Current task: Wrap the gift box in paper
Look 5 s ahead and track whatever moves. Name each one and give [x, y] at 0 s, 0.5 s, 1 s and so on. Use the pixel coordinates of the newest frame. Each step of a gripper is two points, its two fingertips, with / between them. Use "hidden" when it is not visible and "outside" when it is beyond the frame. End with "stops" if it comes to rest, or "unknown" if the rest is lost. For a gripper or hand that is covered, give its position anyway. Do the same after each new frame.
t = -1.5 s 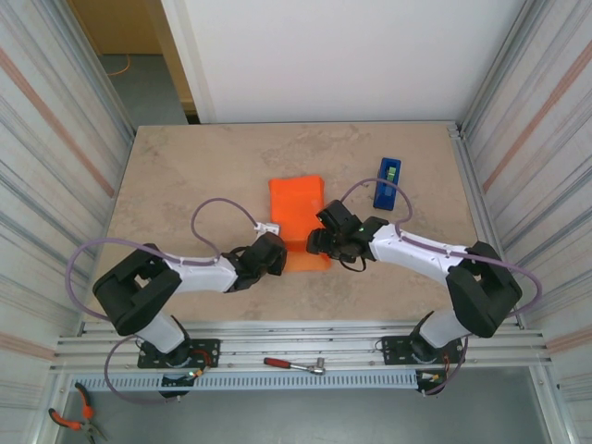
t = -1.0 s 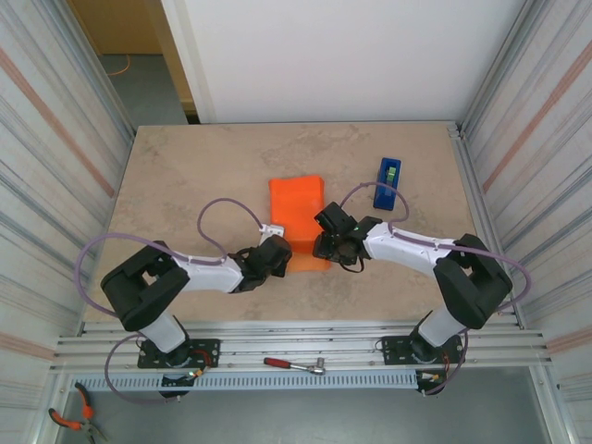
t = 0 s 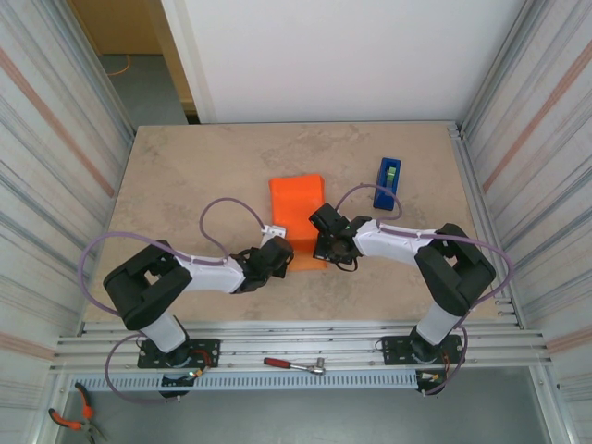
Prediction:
robot's left gripper: [275, 252]/[279, 253] [256, 233]/[288, 241] [250, 224]/[280, 234] [252, 227]/[282, 237] [252, 227]/[282, 237] [253, 235]/[283, 245] [254, 240]/[284, 250] [254, 240]/[284, 249] stops
robot's right gripper: [326, 253]/[326, 254] [315, 246]/[341, 252] [316, 243]/[348, 250] [315, 247]/[346, 253] [314, 247]/[344, 255] [316, 248]/[346, 255] [316, 247]/[346, 255] [320, 246]/[340, 252] [323, 250]/[328, 251] [322, 249]/[332, 252] [326, 251]/[326, 252]

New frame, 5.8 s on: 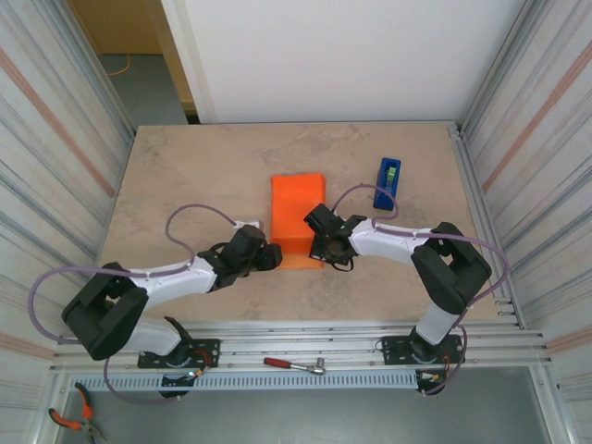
robot's left gripper: [260, 253]/[278, 252] [268, 251]/[278, 250] [269, 250]/[280, 249] [273, 254]/[275, 254] [268, 252]/[281, 255] [270, 225]/[292, 236] [282, 217]/[296, 239] [285, 219]/[297, 242] stops
robot's right gripper: [322, 254]/[323, 254] [322, 254]/[323, 254] [322, 254]/[323, 254] [322, 254]/[323, 254] [324, 252]/[325, 253] [331, 249]/[332, 249] [328, 240]/[345, 246] [349, 246]/[365, 255] [342, 247]/[354, 254] [332, 253]/[343, 258] [331, 250]/[332, 250]

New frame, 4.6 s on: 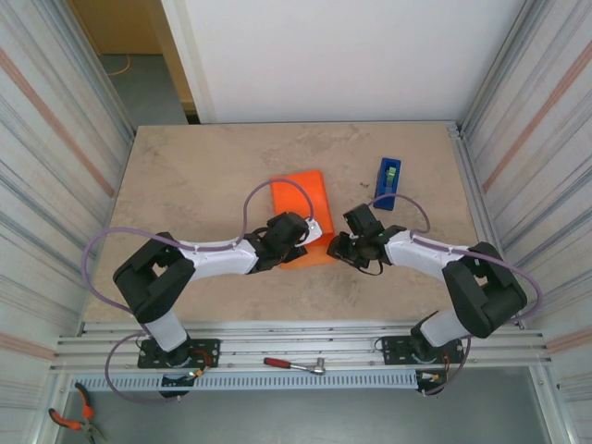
robot's right gripper: [331, 251]/[341, 256] [327, 248]/[336, 252] [331, 252]/[341, 255] [334, 257]/[336, 257] [331, 253]/[332, 253] [323, 248]/[324, 248] [314, 245]/[317, 247] [320, 245]/[325, 249] [342, 249]/[342, 249] [341, 245]/[350, 252] [340, 254]/[346, 258]

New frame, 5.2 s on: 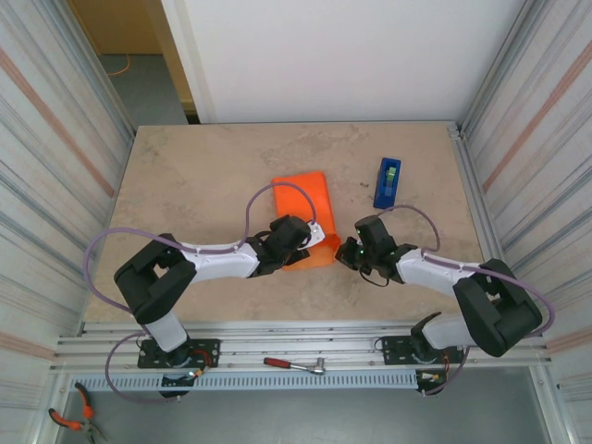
robot's left gripper: [290, 223]/[301, 244] [291, 223]/[301, 245] [291, 223]/[302, 245] [292, 224]/[303, 246] [292, 224]/[303, 246] [292, 224]/[303, 246] [292, 224]/[303, 246] [295, 223]/[305, 246] [273, 200]/[293, 217] [269, 214]/[289, 227] [273, 215]/[293, 228]
robot's right gripper: [337, 254]/[338, 254] [323, 247]/[323, 247] [311, 246]/[318, 250] [317, 244]/[325, 248] [350, 250]/[350, 250] [334, 247]/[334, 247] [331, 247]/[331, 248] [330, 246]/[330, 247] [327, 247]/[328, 247] [321, 247]/[321, 248] [312, 249]/[312, 249]

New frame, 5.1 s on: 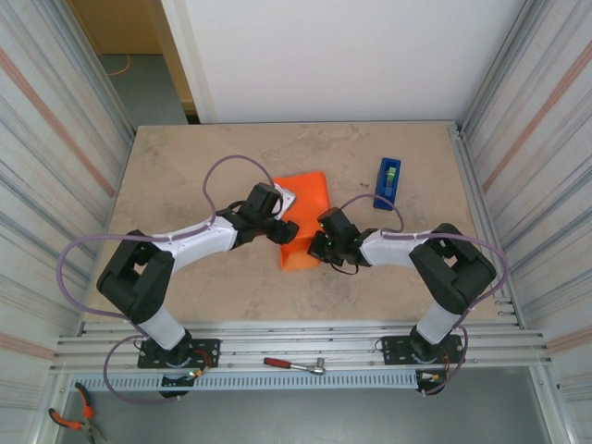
robot's left gripper: [273, 215]/[293, 228] [278, 211]/[298, 226] [261, 206]/[290, 218] [239, 227]/[270, 233] [234, 235]/[265, 240] [232, 236]/[263, 240] [234, 240]/[264, 240] [234, 245]/[263, 244] [235, 247]/[264, 245] [239, 253]/[260, 249] [254, 252]/[265, 250]
robot's right gripper: [311, 250]/[312, 250] [315, 251]/[316, 251] [333, 253]/[334, 253] [329, 253]/[330, 253] [320, 260]/[321, 260] [314, 260]/[314, 260] [326, 253]/[326, 253] [321, 251]/[322, 251] [316, 249]/[317, 249] stops

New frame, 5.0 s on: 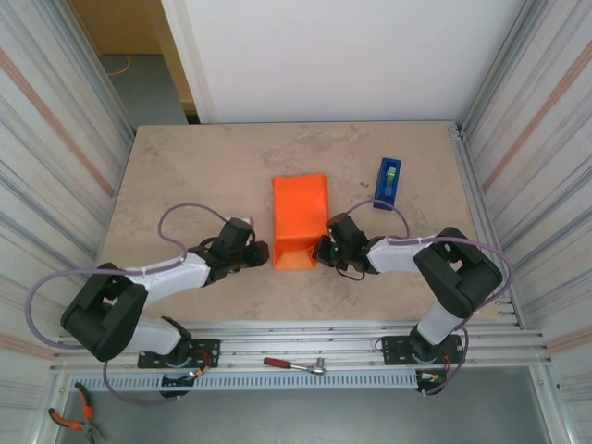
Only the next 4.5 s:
robot's left gripper: [254, 252]/[266, 250] [263, 258]/[272, 257] [277, 255]/[285, 255] [286, 249]/[294, 250] [290, 247]/[298, 248] [291, 249]/[300, 250] [286, 231]/[298, 235] [282, 254]/[285, 255] [291, 255]/[293, 256] [293, 257]/[295, 258]

